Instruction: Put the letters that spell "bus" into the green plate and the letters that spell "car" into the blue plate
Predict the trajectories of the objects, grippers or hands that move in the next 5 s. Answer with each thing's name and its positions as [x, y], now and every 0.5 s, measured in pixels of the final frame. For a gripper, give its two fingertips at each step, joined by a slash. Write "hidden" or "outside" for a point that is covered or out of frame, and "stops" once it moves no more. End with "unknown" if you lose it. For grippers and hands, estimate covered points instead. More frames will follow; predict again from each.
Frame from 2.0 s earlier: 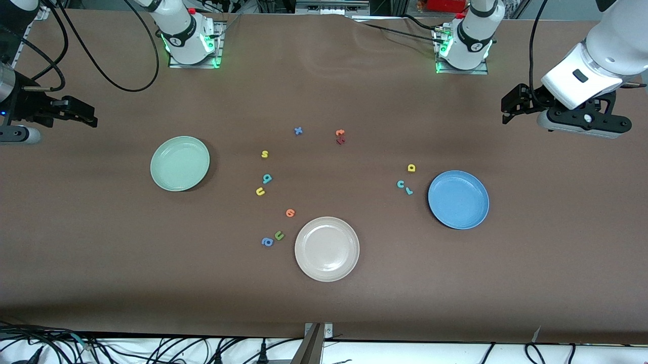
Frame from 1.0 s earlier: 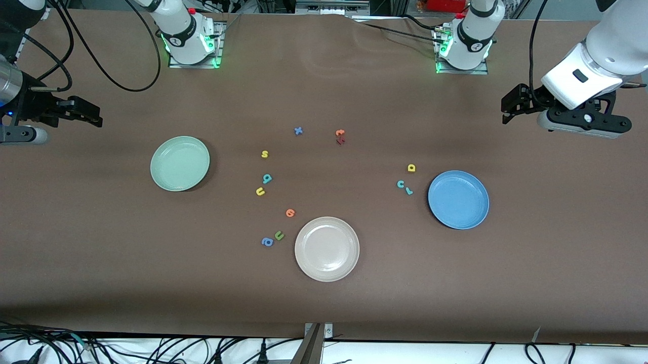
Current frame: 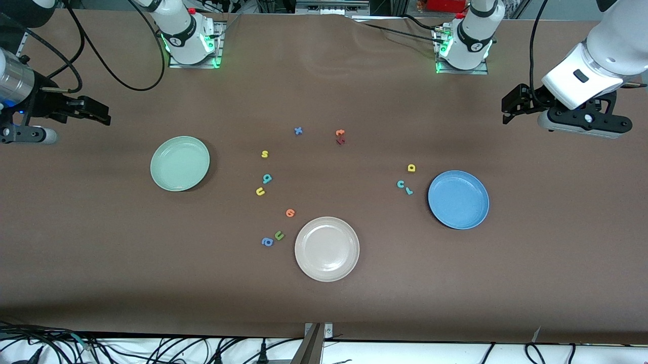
robot's left gripper: [506, 120]/[547, 126] [506, 120]/[547, 126] [506, 120]/[547, 126] [506, 120]/[547, 126] [506, 120]/[547, 126] [506, 120]/[547, 126] [506, 120]/[547, 126] [487, 125]/[525, 133] [434, 163]/[466, 170] [401, 166]/[428, 171] [392, 165]/[416, 167]
robot's right gripper: [69, 120]/[108, 122] [72, 119]/[111, 122] [72, 119]/[111, 122] [73, 119]/[111, 122] [74, 119]/[112, 122] [74, 119]/[112, 122] [75, 120]/[113, 123] [97, 120]/[133, 125] [169, 119]/[201, 130] [231, 124]/[257, 134] [248, 134]/[271, 141]

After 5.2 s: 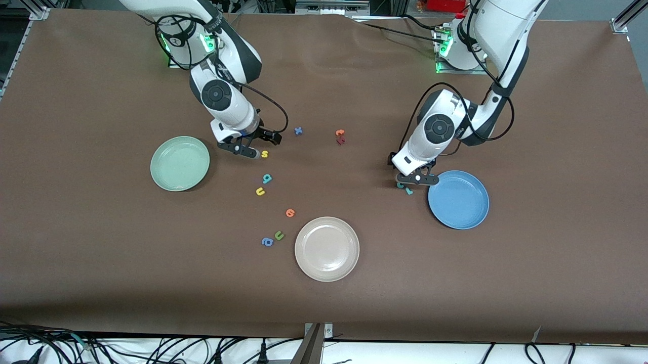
yellow letter s: [264, 154] [264, 154] [264, 154] [264, 154] [264, 154] [264, 154] [264, 154] [261, 154] [246, 156] hidden hidden
robot's left gripper: [395, 166]/[417, 167] [403, 169]/[419, 171] [407, 170]/[414, 171] [413, 173]/[421, 174] [445, 190]/[456, 193] [420, 186]/[447, 194] [406, 194]/[427, 193] [400, 194]/[417, 191] [404, 193]/[412, 191] [405, 193]/[410, 192] [414, 196]/[419, 195]
robot's right gripper: [253, 136]/[275, 143] [256, 141]/[275, 145] [253, 147]/[271, 151] [255, 149]/[272, 152] [255, 151]/[271, 153] [257, 151]/[273, 153] [258, 154]/[269, 155] [260, 155]/[266, 156] [231, 151]/[237, 153] [183, 152]/[190, 153] [170, 158]/[176, 158]

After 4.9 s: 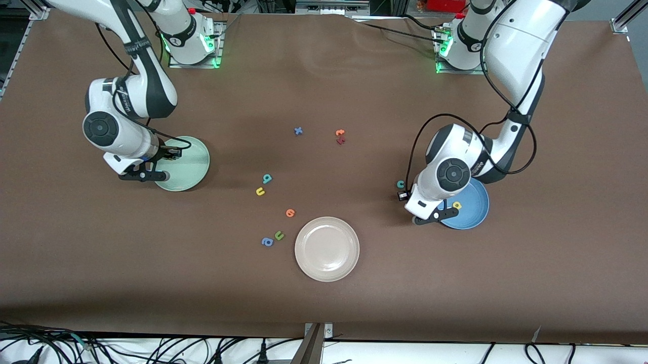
teal letter c: [400, 184] [400, 184] [400, 184] hidden hidden hidden hidden [453, 198] stops
robot's left gripper: [409, 195]/[414, 194] [437, 202]/[442, 202] [417, 198]/[440, 198] [384, 185]/[410, 185] [390, 184]/[403, 184] [398, 185]/[404, 185] [441, 194]/[449, 195] [436, 190]/[459, 194] [456, 163]/[489, 169] [490, 132]/[530, 138] [506, 120]/[543, 129]
robot's right gripper: [167, 157]/[174, 157] [168, 158]/[174, 157] [162, 159]/[185, 158] [215, 153]/[241, 159] [256, 159]/[277, 169] [252, 167]/[273, 177] [256, 171]/[274, 181] [262, 175]/[272, 181] [264, 176]/[271, 180] [253, 171]/[260, 175] [199, 163]/[208, 166]

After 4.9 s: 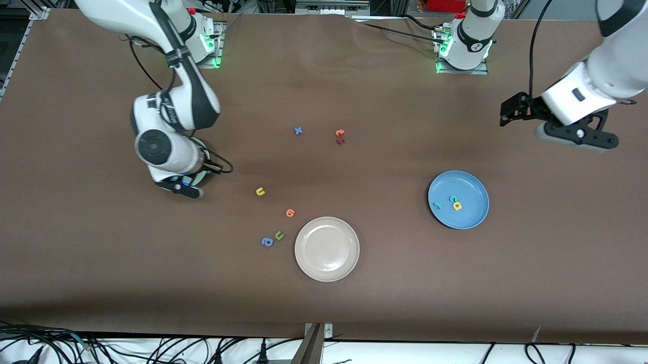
robot's left gripper: [503, 122]/[541, 131] [517, 112]/[557, 120] [515, 109]/[556, 117] stops
robot's right gripper: [205, 164]/[214, 168] [183, 157]/[191, 159] [172, 155]/[189, 158] [195, 156]/[221, 162] [229, 173]/[251, 186] [251, 179]/[269, 195] [253, 181]/[268, 195] [257, 185]/[265, 192] [258, 185]/[263, 189] [227, 160]/[233, 164] [200, 148]/[206, 151]

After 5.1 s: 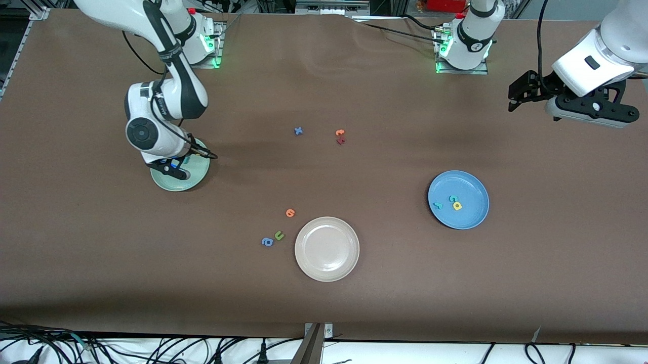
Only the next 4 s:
robot's right gripper: [196, 148]/[202, 151] [189, 151]/[196, 153] [181, 149]/[200, 155] [161, 136]/[190, 146] [123, 121]/[158, 129] [98, 122]/[136, 125] [80, 126]/[119, 128] stops

